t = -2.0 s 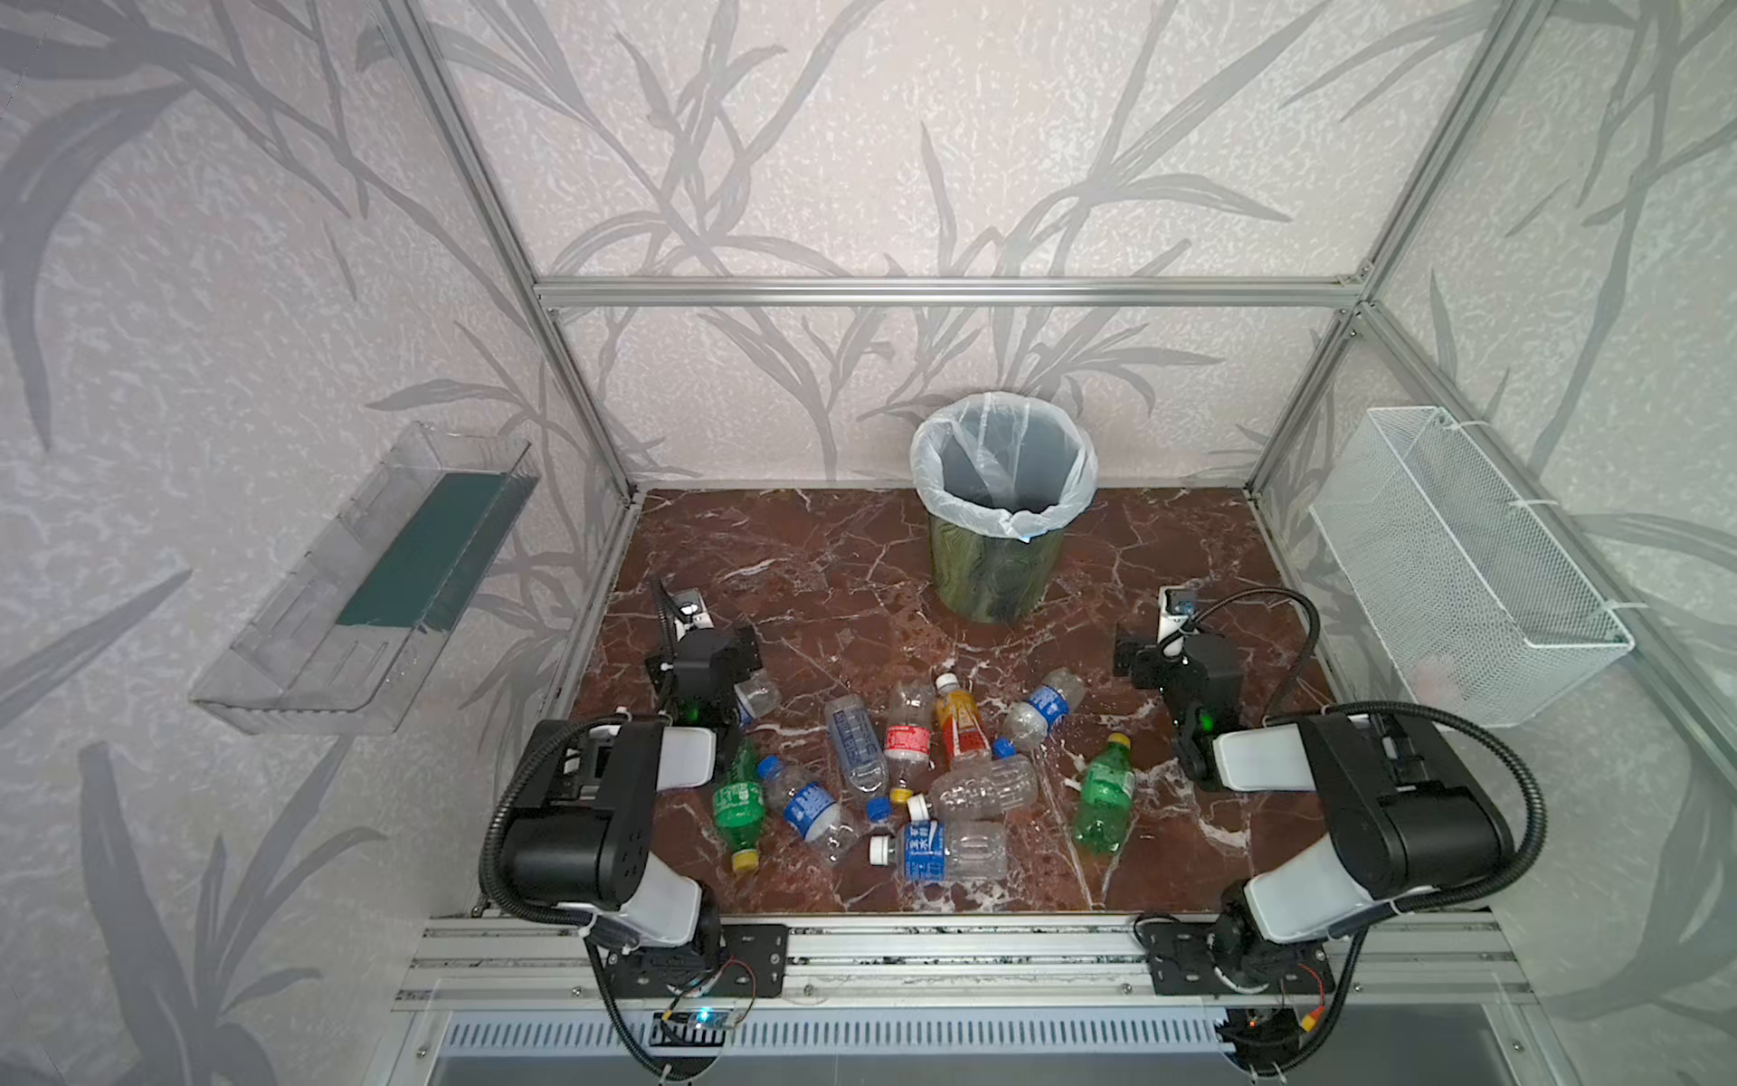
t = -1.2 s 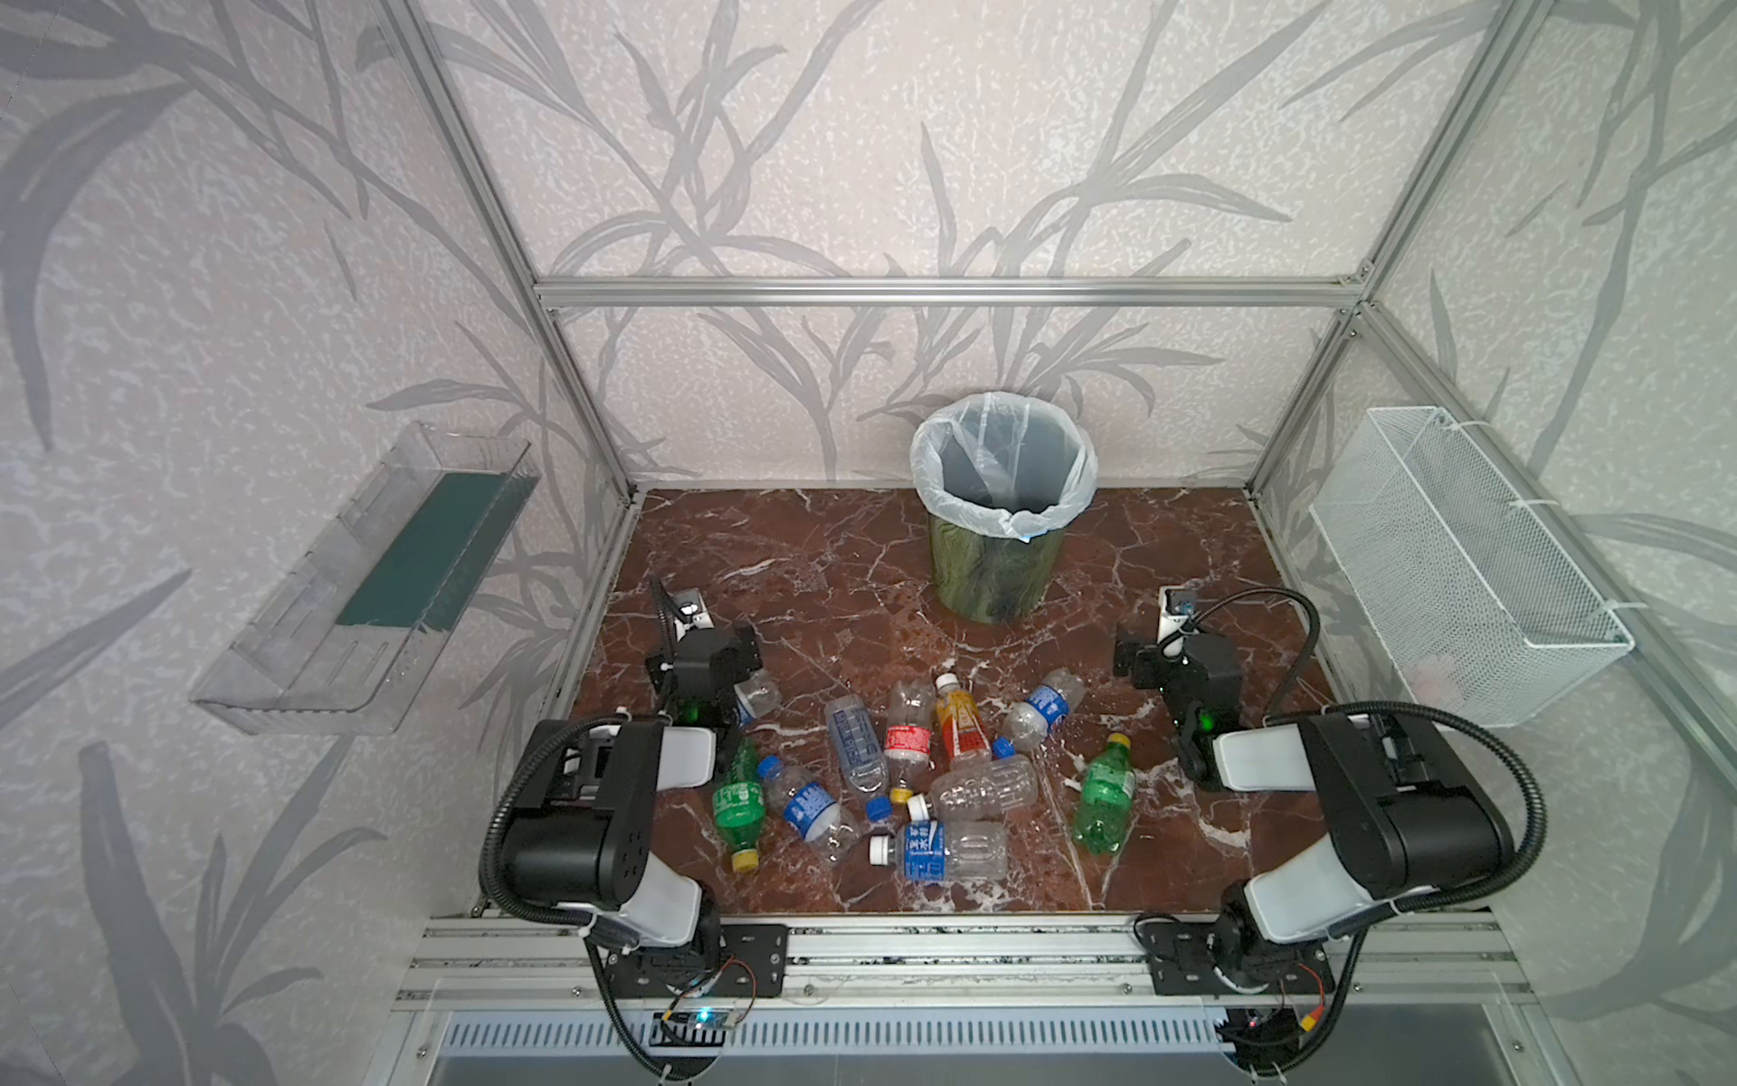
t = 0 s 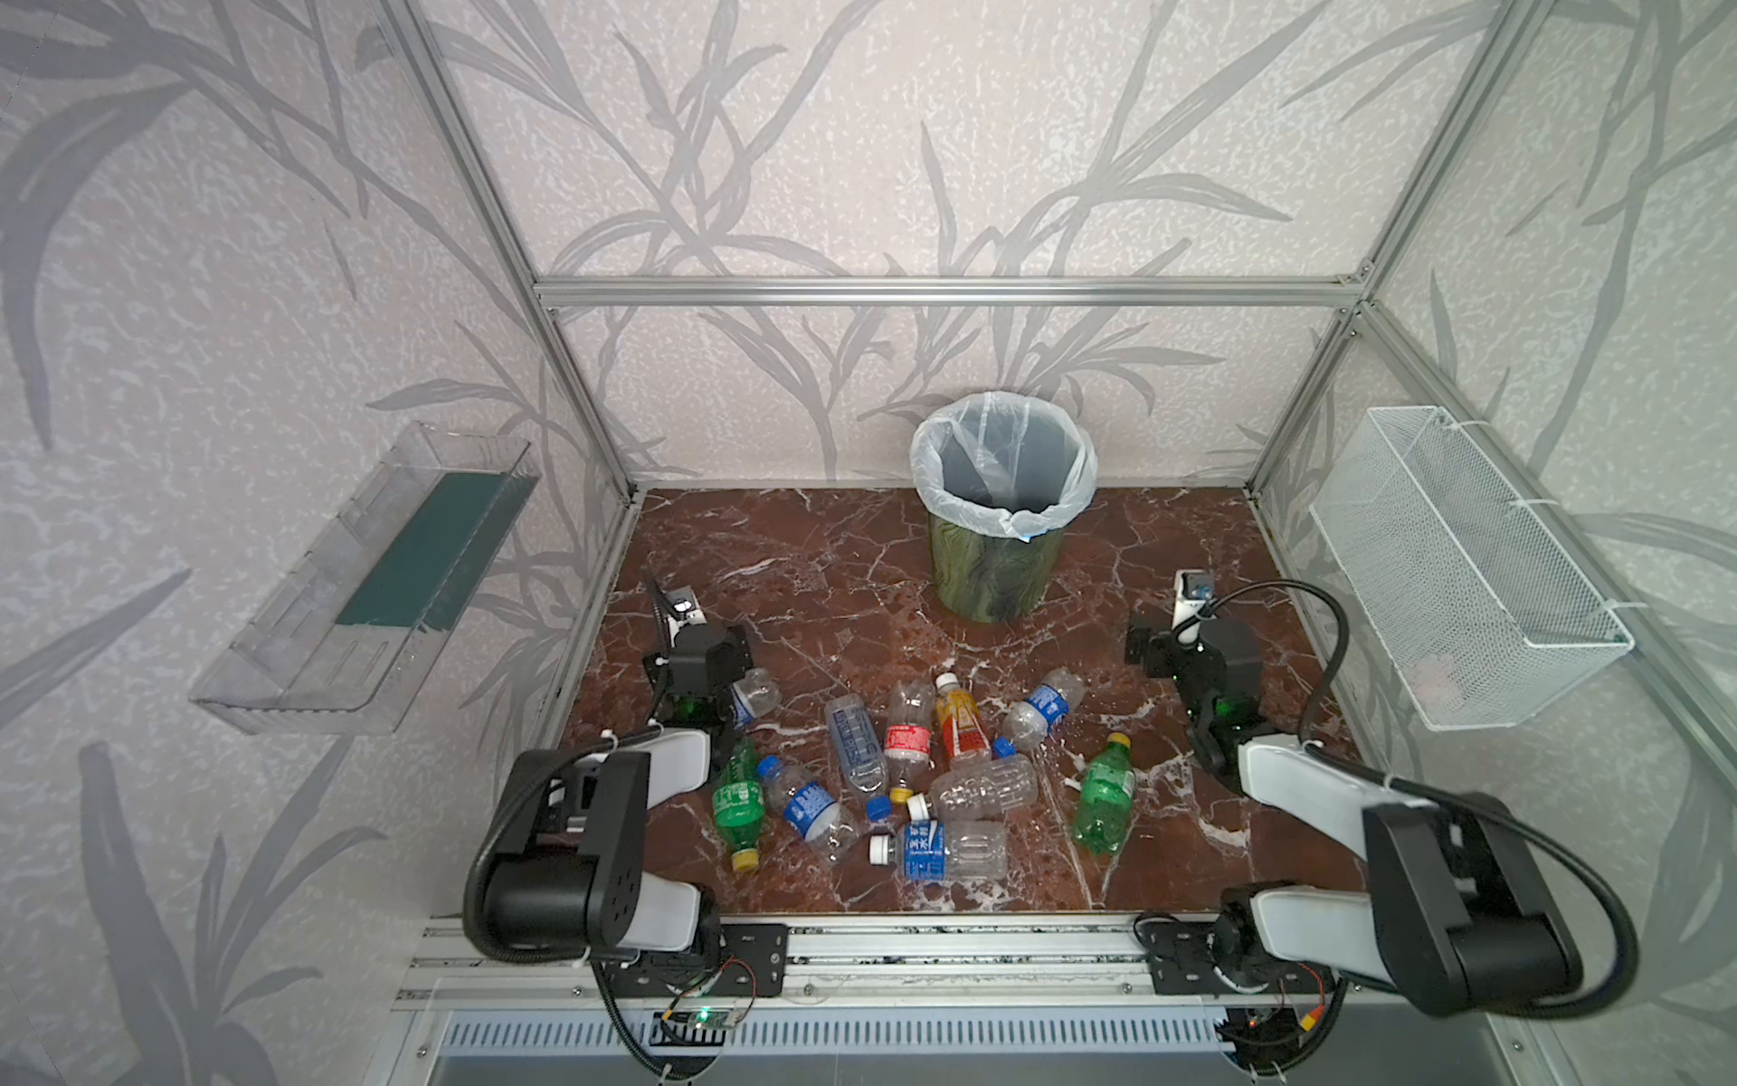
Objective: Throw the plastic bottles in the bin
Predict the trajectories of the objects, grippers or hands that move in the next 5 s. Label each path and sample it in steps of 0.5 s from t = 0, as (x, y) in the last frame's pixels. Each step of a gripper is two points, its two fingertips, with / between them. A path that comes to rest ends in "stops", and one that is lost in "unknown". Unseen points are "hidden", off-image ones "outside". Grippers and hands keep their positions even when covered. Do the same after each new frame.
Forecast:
green bottle with yellow cap: (1105, 795) (1105, 795) (1105, 795) (1105, 795) (1108, 788) (1105, 700) (1072, 418) (1010, 500) hidden hidden hidden
robot's left gripper: (660, 641)/(720, 623) (646, 616)/(691, 589) (713, 706)/(760, 683) (717, 714)/(764, 691) (717, 716)/(765, 693) (718, 721)/(766, 698) (714, 689)/(762, 665) (709, 714)/(757, 689) (711, 730)/(757, 703) (693, 757)/(750, 721) (700, 796)/(750, 758)
robot's right gripper: (1134, 610)/(1204, 611) (1115, 610)/(1175, 633) (1097, 766)/(1161, 795) (1084, 788)/(1141, 816) (1088, 792)/(1125, 813) (1095, 748)/(1124, 767) (1064, 371)/(1113, 414) (1097, 582)/(1152, 612) (1056, 715)/(1114, 738) stops

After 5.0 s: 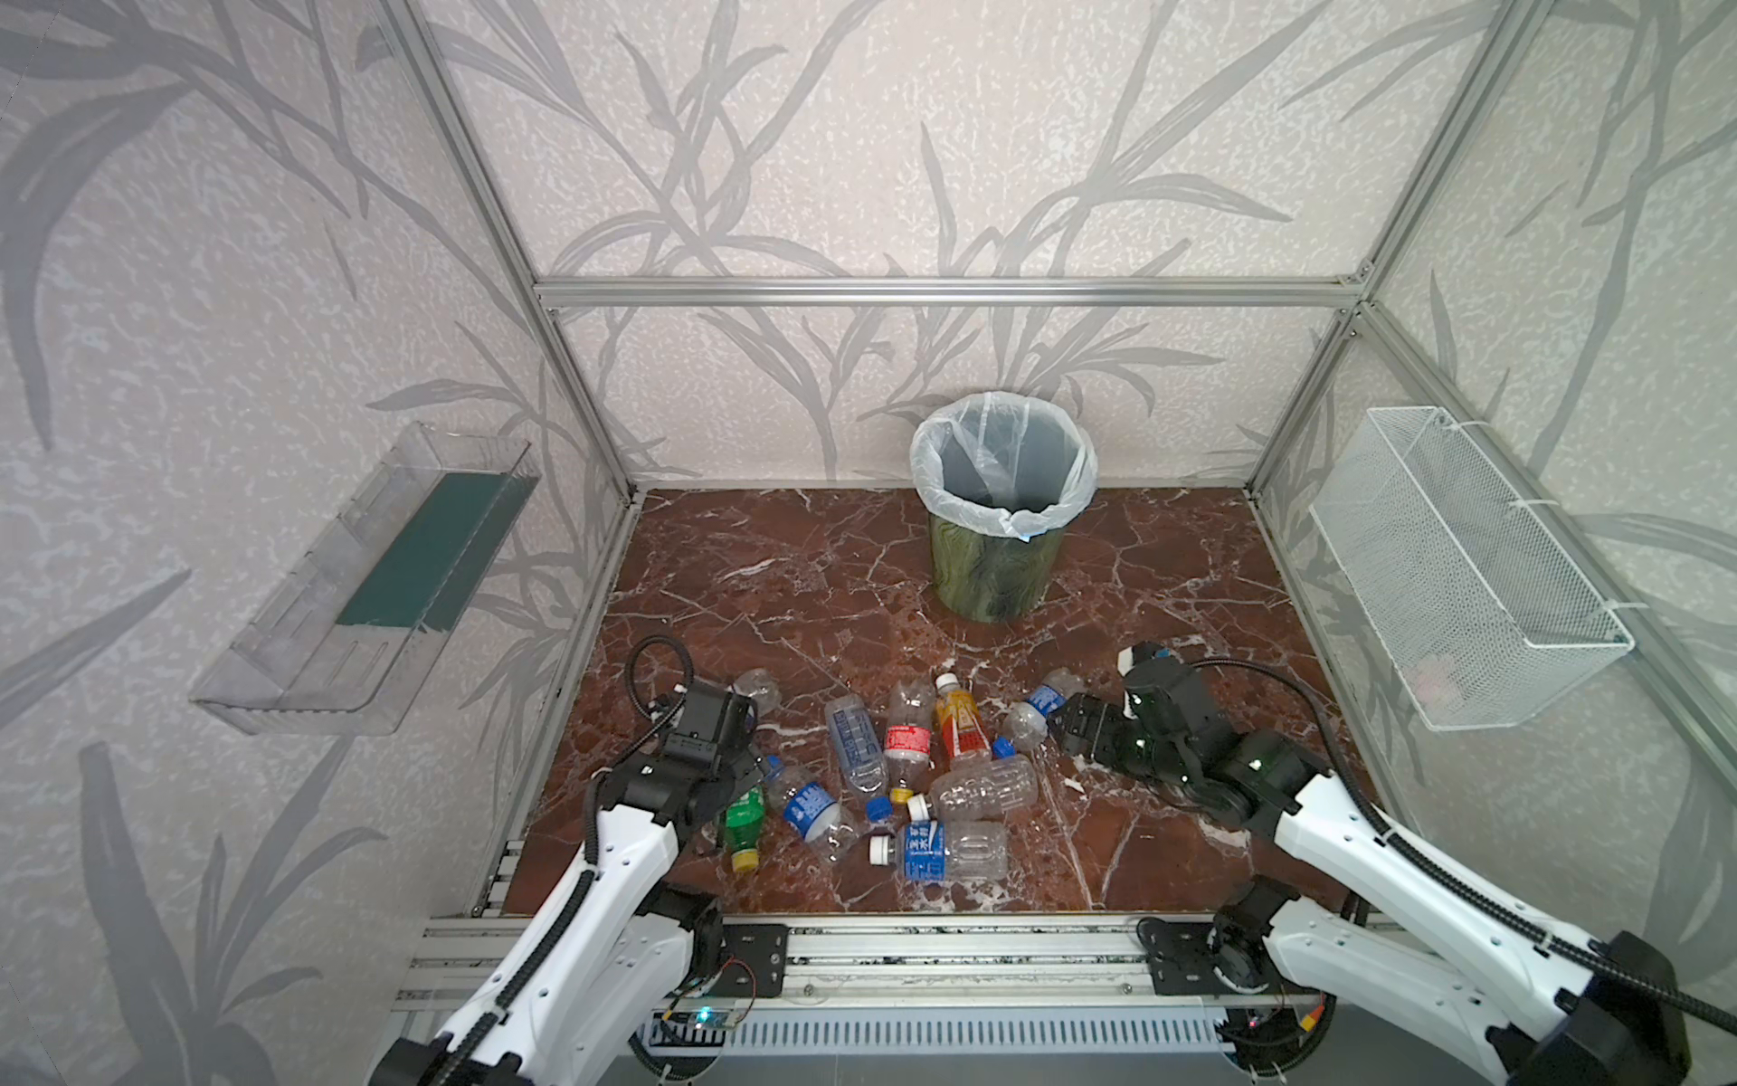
green bottle with yellow cap: (738, 804) (743, 806) (752, 795) (765, 777) (777, 760) (876, 584) (980, 396) hidden hidden hidden hidden
robot's left gripper: (700, 797)/(750, 759) (711, 808)/(758, 772) (719, 805)/(755, 777) (725, 783)/(757, 755) (761, 756)/(790, 734) (817, 649)/(844, 631) (912, 368)/(973, 335) (808, 606)/(875, 588) (756, 671)/(824, 650) (750, 694)/(817, 670) (744, 702)/(810, 677)
robot's right gripper: (1049, 718)/(1106, 742) (1047, 720)/(1104, 743) (1046, 717)/(1103, 741) (1046, 717)/(1103, 740) (1051, 724)/(1108, 747) (1063, 720)/(1120, 744) (1083, 711)/(1142, 739) (1076, 723)/(1134, 752) (1058, 738)/(1112, 769) (1043, 716)/(1095, 749) (1030, 684)/(1079, 720)

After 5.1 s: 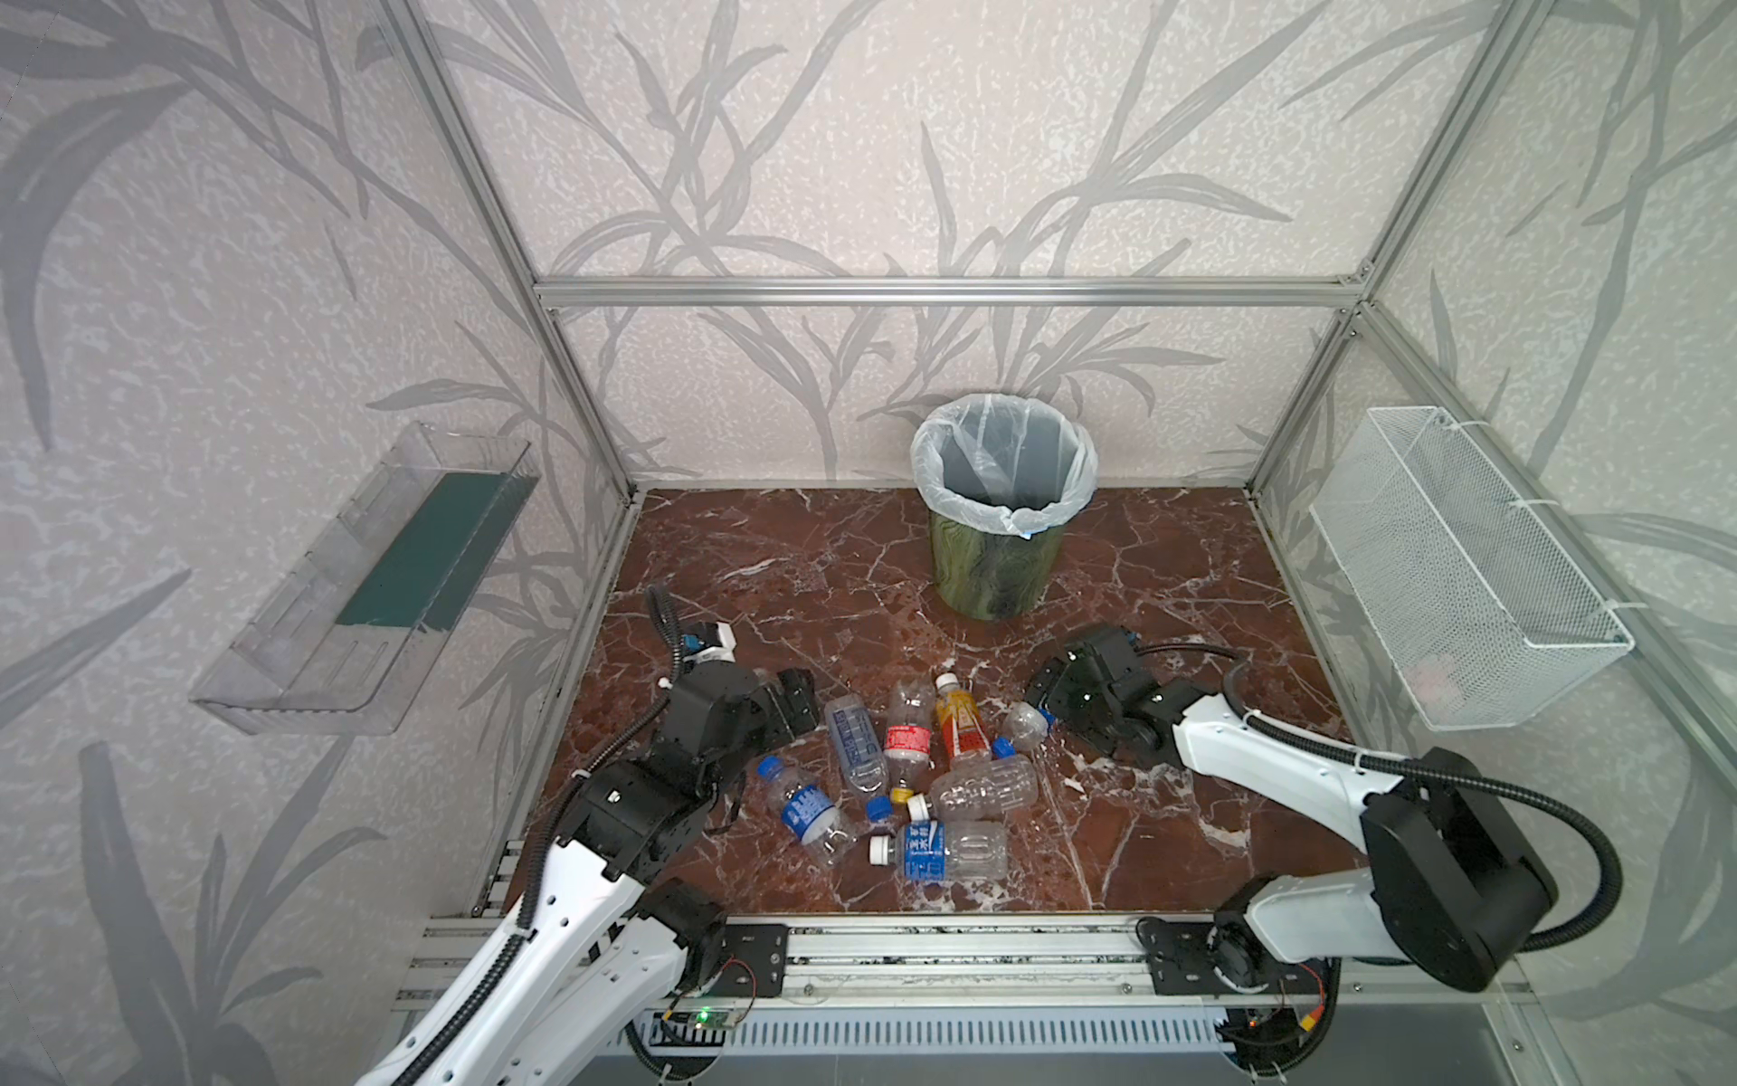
clear bottle with blue label and cap: (1039, 711) (1039, 711) (1076, 715) (1114, 748) (1117, 683) (1065, 514) (996, 505) hidden hidden hidden hidden
robot's left gripper: (744, 702)/(810, 676) (743, 704)/(809, 677) (742, 706)/(809, 679) (743, 706)/(809, 679) (748, 708)/(813, 681) (748, 676)/(815, 649) (723, 695)/(793, 665) (695, 720)/(754, 671) (707, 757)/(730, 687) (726, 753)/(715, 687) (733, 757)/(718, 694)
robot's right gripper: (1028, 684)/(1077, 721) (1029, 684)/(1066, 716) (1082, 675)/(1106, 704) (1114, 730)/(1142, 759) (1119, 710)/(1140, 736) (1091, 379)/(1119, 431) (1106, 607)/(1145, 649) (1091, 684)/(1133, 723) stops

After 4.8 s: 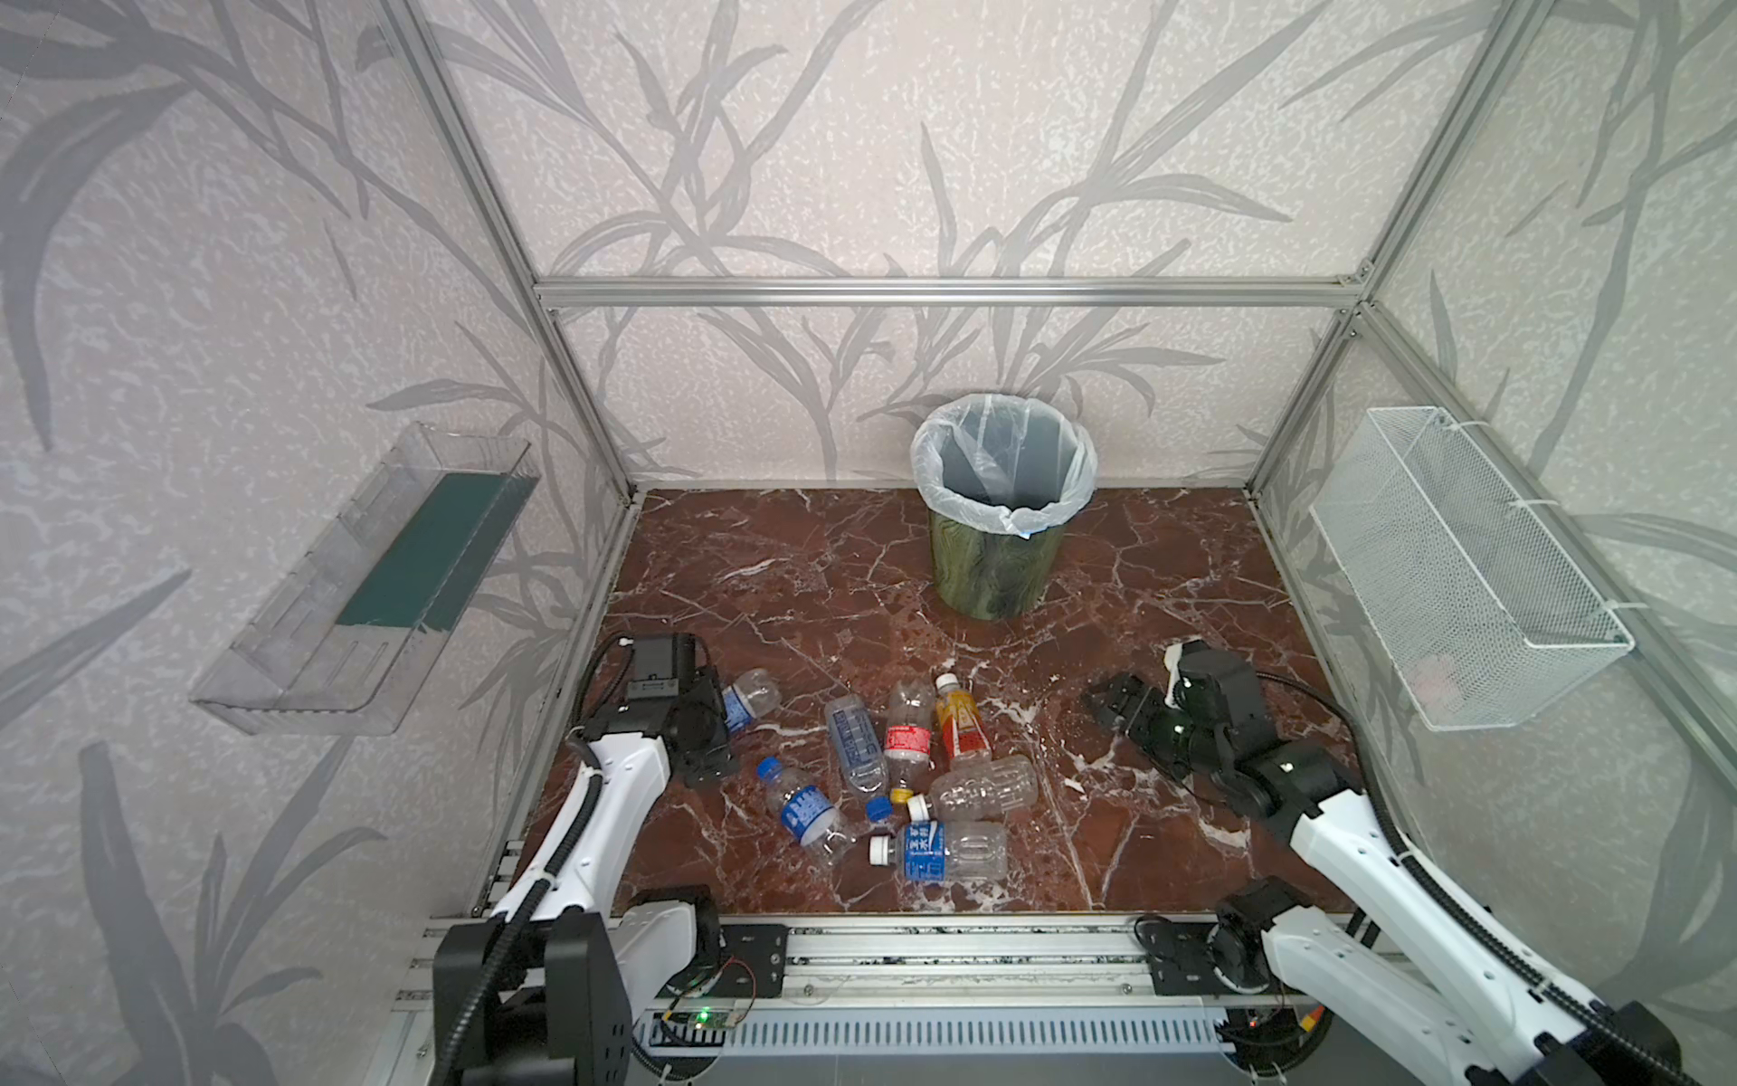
clear bottle with blue label and cap: (733, 709) (733, 708) (734, 698) (728, 700) (733, 704) (744, 706) (746, 709) (746, 692) (807, 631) (972, 476) (1007, 501)
robot's left gripper: (730, 755)/(714, 691) (731, 736)/(726, 678) (735, 706)/(747, 673) (718, 704)/(740, 677) (736, 716)/(765, 694) (733, 725)/(773, 698) (739, 724)/(769, 703) (741, 708)/(770, 687) (788, 669)/(813, 654) (916, 345)/(969, 324) (823, 576)/(884, 558)

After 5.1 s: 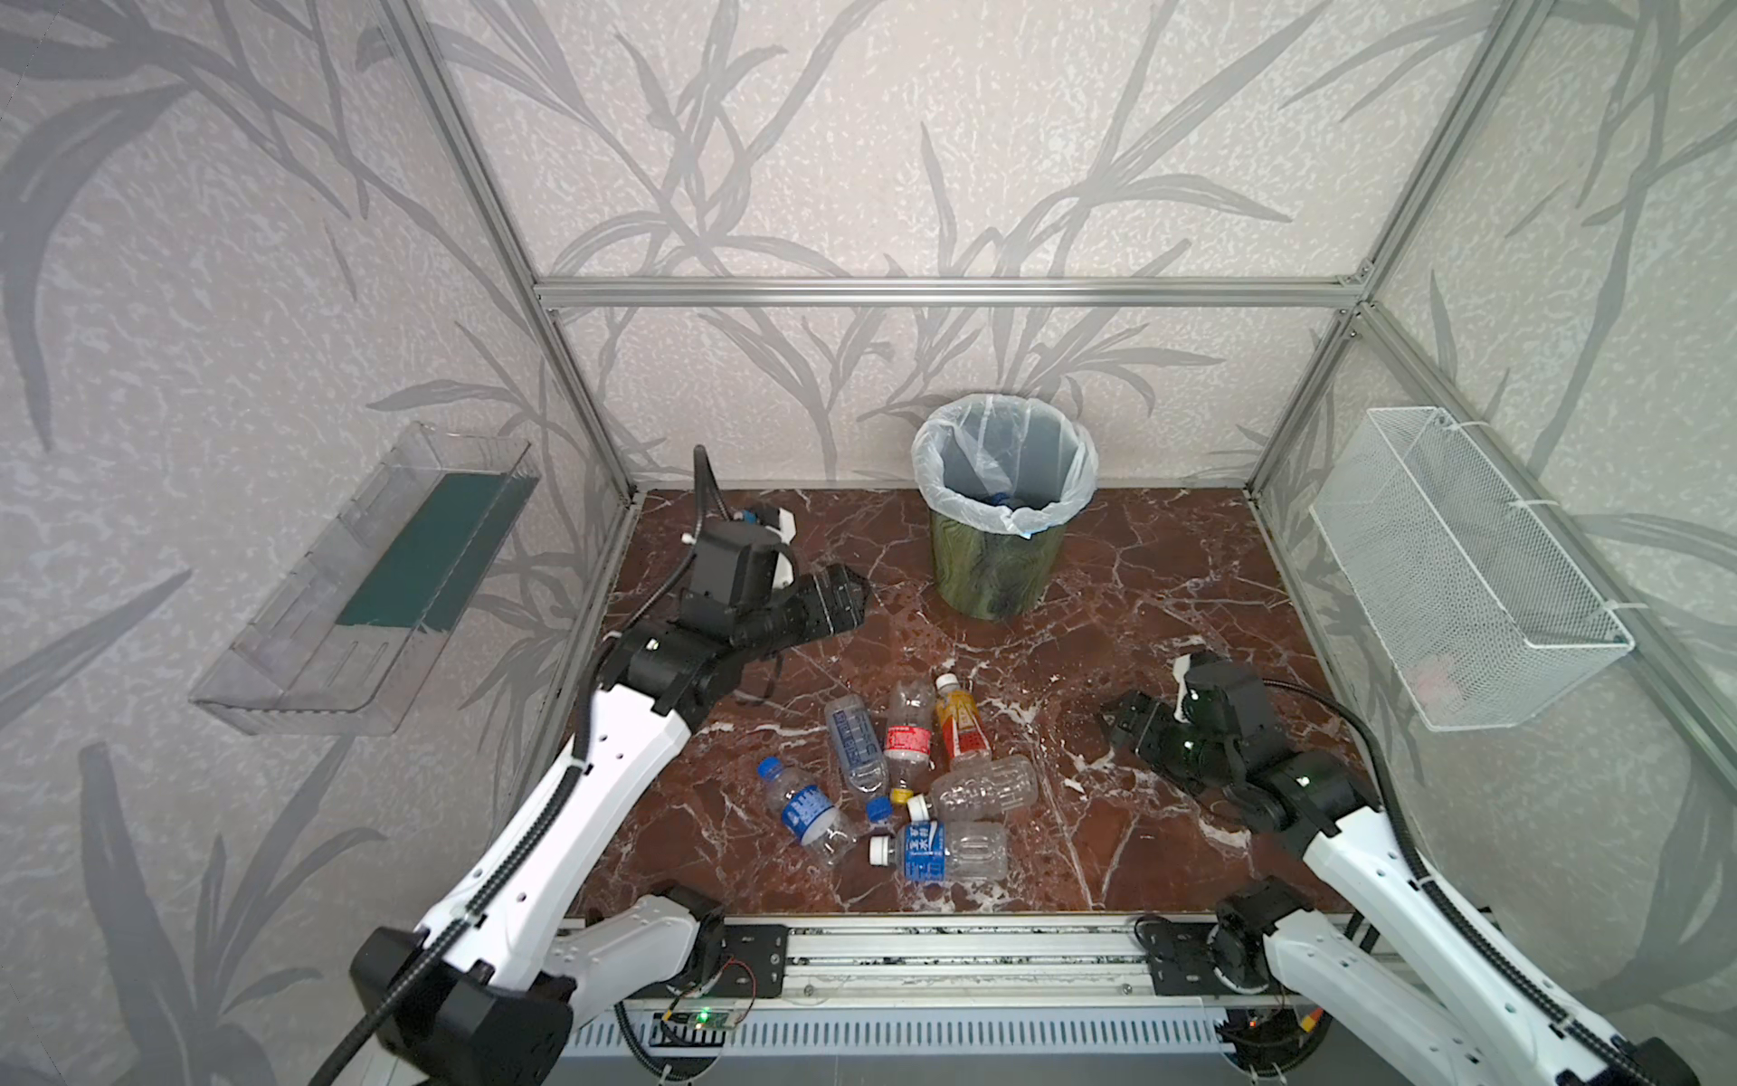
blue-label bottle with white cap: (942, 850) (942, 850) (942, 850) (942, 851) (940, 857) (938, 863) (934, 867) (952, 835) (1010, 729) (1072, 622) (1051, 406)
robot's left gripper: (806, 603)/(866, 585) (755, 667)/(813, 644) (751, 682)/(807, 656) (745, 686)/(801, 660) (739, 695)/(795, 668) (737, 700)/(793, 672) (738, 702)/(793, 674) (737, 702)/(793, 674) (739, 701)/(794, 673) (744, 701)/(798, 672) (740, 672)/(795, 643)
robot's right gripper: (1095, 714)/(1143, 746) (1047, 760)/(1101, 780) (989, 792)/(1037, 769) (957, 885)/(980, 820) (943, 895)/(960, 828) (935, 897)/(952, 832) (935, 892)/(948, 842) (936, 872)/(953, 825) (1016, 757)/(1048, 745) (1061, 665)/(1089, 670) (1032, 436)/(1093, 455)

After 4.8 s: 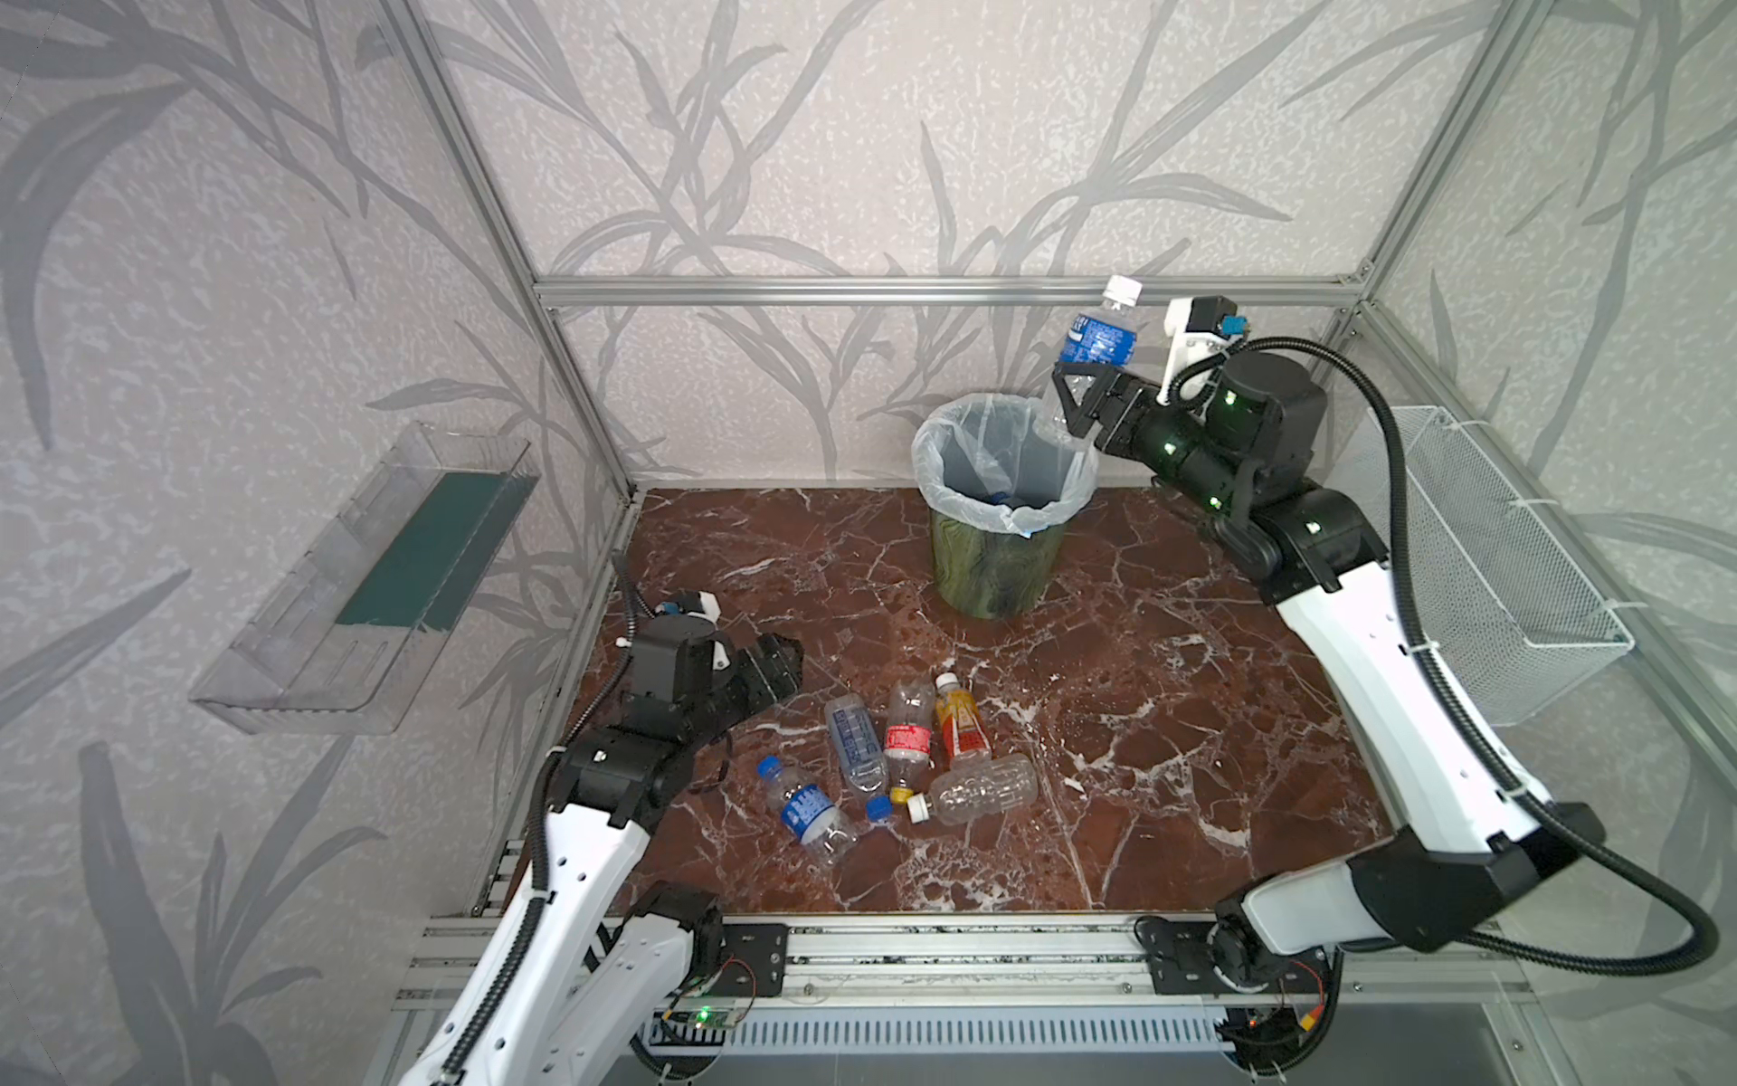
blue-label bottle with white cap: (1091, 361) (991, 472) stops
clear bottle with blue label and cap: (806, 809) (806, 809) (806, 809) (806, 809) (808, 811) (809, 812) (804, 817) (801, 814) (814, 752) (970, 460) (1008, 453)
robot's left gripper: (747, 677)/(800, 647) (739, 691)/(793, 662) (753, 734)/(802, 703) (770, 773)/(815, 742) (768, 808)/(813, 770) (779, 831)/(823, 790) (788, 839)/(823, 807) (791, 822)/(820, 800) (802, 777)/(834, 768) (922, 431)/(976, 423) (877, 464)/(955, 459)
robot's right gripper: (1055, 373)/(1104, 391) (1074, 561)/(1133, 574) (1059, 701)/(1112, 714) (1031, 719)/(1084, 730) (1035, 719)/(1088, 730) (1035, 721)/(1088, 731) (1036, 724)/(1088, 735) (1036, 724)/(1087, 734) (1040, 726)/(1090, 735) (1053, 727)/(1104, 737) (1063, 725)/(1115, 735)

